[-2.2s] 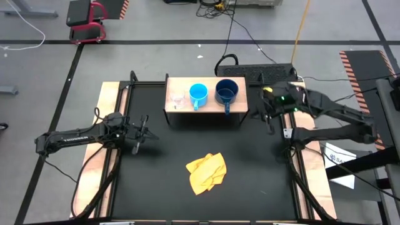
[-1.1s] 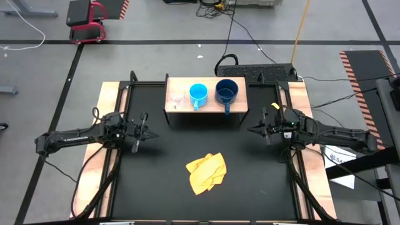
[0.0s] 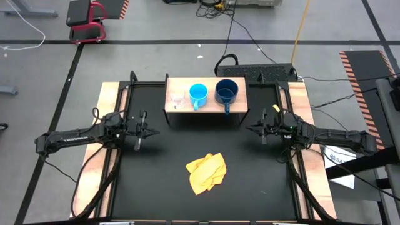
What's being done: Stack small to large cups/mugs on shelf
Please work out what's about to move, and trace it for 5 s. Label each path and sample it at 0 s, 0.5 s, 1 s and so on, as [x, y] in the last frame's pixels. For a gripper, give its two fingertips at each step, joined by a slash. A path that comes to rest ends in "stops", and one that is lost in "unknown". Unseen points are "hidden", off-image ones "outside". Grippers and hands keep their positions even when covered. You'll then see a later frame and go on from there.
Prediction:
left gripper: [160, 132]/[160, 133] [160, 134]/[160, 135] [160, 135]/[160, 135] [161, 133]/[161, 133] [161, 131]/[161, 131] [160, 131]/[160, 131] [158, 134]/[158, 135] [159, 133]/[159, 133] [160, 130]/[160, 131] [158, 136]/[158, 137] [158, 142]/[158, 142]
right gripper: [245, 128]/[245, 127] [246, 138]/[246, 137] [247, 145]/[247, 144] [247, 144]/[247, 143] [246, 143]/[246, 142] [247, 142]/[247, 141] [249, 140]/[249, 139] [252, 126]/[252, 126] [251, 130]/[251, 129] [251, 131]/[251, 130] [251, 134]/[251, 132]

